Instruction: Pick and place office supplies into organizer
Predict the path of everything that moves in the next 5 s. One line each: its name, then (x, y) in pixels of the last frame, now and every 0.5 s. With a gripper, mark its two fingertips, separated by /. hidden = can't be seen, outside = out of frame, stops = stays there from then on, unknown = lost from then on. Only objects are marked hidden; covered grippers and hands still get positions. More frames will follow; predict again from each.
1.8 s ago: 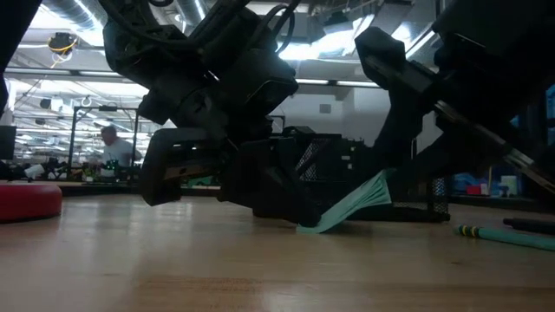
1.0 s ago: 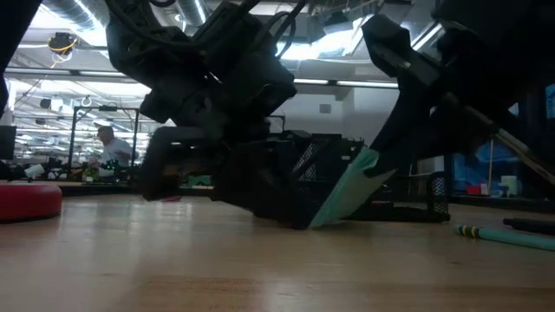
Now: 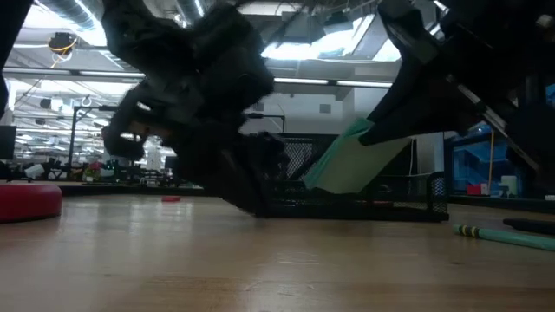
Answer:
green sticky note pad: (356, 159) (363, 127) (371, 96) (376, 117) (377, 109) (379, 119) (378, 132) (382, 147) (378, 176) (378, 180) (379, 183)
robot's left gripper: (265, 204)/(256, 204) (231, 143)/(226, 142) (211, 109)/(209, 109) (207, 115)/(205, 115) (210, 116)/(209, 116) (216, 120)/(215, 120) stops
robot's right gripper: (354, 153)/(353, 152) (339, 129)/(338, 128) (373, 78)/(372, 77) (376, 115)/(375, 115) (382, 106)/(382, 105) (389, 121)/(388, 120) (390, 130)/(389, 129) (391, 152)/(390, 151) (380, 179)/(379, 178) (379, 180)/(374, 176) (383, 184)/(369, 173)

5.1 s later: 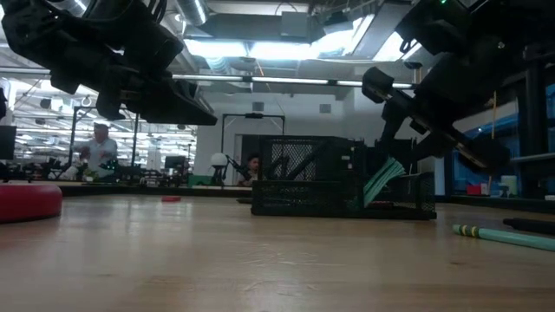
green sticky note pad: (379, 184) (375, 186) (373, 193) (379, 207) stops
robot's right gripper: (381, 184)/(367, 172) (381, 187)/(367, 175) (385, 191)/(372, 182) (386, 168)/(376, 165) (430, 167)/(430, 168) (531, 195)/(530, 199) (551, 193)/(549, 199) outside outside outside outside

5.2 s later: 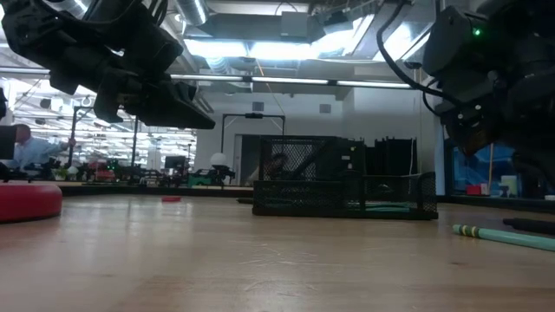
binder clip: hidden (452, 148) (356, 106) (312, 169) (312, 193) (313, 194) (313, 196) stops
robot's left gripper: (214, 126)/(214, 126) (214, 126)/(214, 126) (214, 126)/(214, 126) (214, 126)/(214, 126) (214, 126)/(213, 126) (214, 127)/(213, 127) (214, 127)/(213, 127) (214, 127)/(213, 127) (213, 127)/(213, 127) (208, 137)/(207, 137) (204, 143)/(204, 143)
robot's right gripper: outside (504, 189)/(504, 189) (360, 110)/(360, 110) (318, 173)/(318, 173) (316, 188)/(316, 188) (317, 189)/(317, 188) (317, 189)/(317, 188) (319, 189)/(320, 187) (374, 165)/(376, 166) (475, 164)/(482, 164) (551, 192)/outside

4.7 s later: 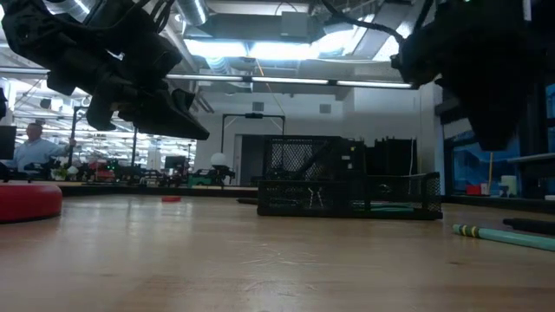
black pen: (536, 226) (536, 226) (536, 226) (536, 226) (536, 226) (536, 226) (536, 226) (536, 226) (536, 226) (524, 215) (486, 187)
robot's left gripper: (208, 137)/(207, 137) (200, 149)/(200, 149) stops
robot's right gripper: (493, 167)/(501, 166) (523, 183)/(531, 183) (504, 188)/(514, 190) (498, 188)/(518, 193) (517, 222)/(541, 221) (516, 245)/(541, 243) (524, 259)/(551, 258) (529, 258)/(548, 258) (531, 261)/(541, 261) (505, 242)/(512, 242) (424, 188)/(429, 190)

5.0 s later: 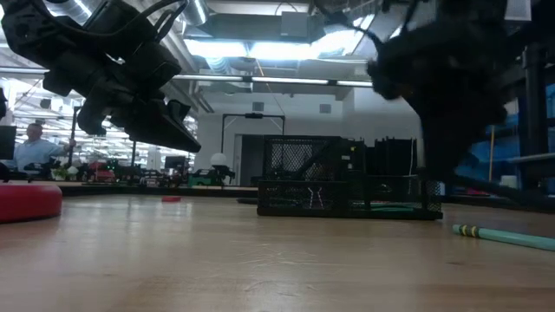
black pen: (486, 187) (352, 114) (303, 94) (294, 111) (290, 139) (297, 161) (301, 168) stops
robot's left gripper: (199, 150)/(199, 150) (199, 150)/(199, 150) (199, 150)/(199, 150) (197, 153)/(196, 153) (191, 161)/(190, 161) (191, 161)/(190, 161) (191, 161)/(190, 161) (197, 153)/(196, 153) stops
robot's right gripper: (424, 188)/(429, 190) (312, 94)/(316, 96) (279, 75)/(283, 76) (270, 90)/(273, 91) (263, 116)/(266, 117) (276, 154)/(279, 154) (275, 152)/(279, 152) (289, 129)/(297, 130) (357, 91)/(367, 98) (411, 146)/(426, 156) (438, 189)/(452, 195)

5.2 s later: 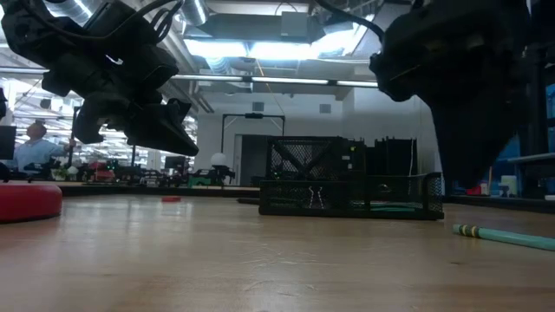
green pencil: (510, 237) (510, 237) (514, 237) (519, 235) (518, 235) (517, 235) (517, 236) (498, 222) (442, 143) (361, 58) (322, 41)
robot's right gripper: (448, 200)/(462, 205) (456, 252)/(469, 251) (469, 264)/(474, 262) (474, 264)/(475, 263) (479, 268)/(484, 265) (488, 269)/(490, 267) (456, 250)/(457, 249) (413, 227)/(414, 227) (316, 112)/(317, 113) (293, 2)/(294, 3) (268, 11)/(269, 12)

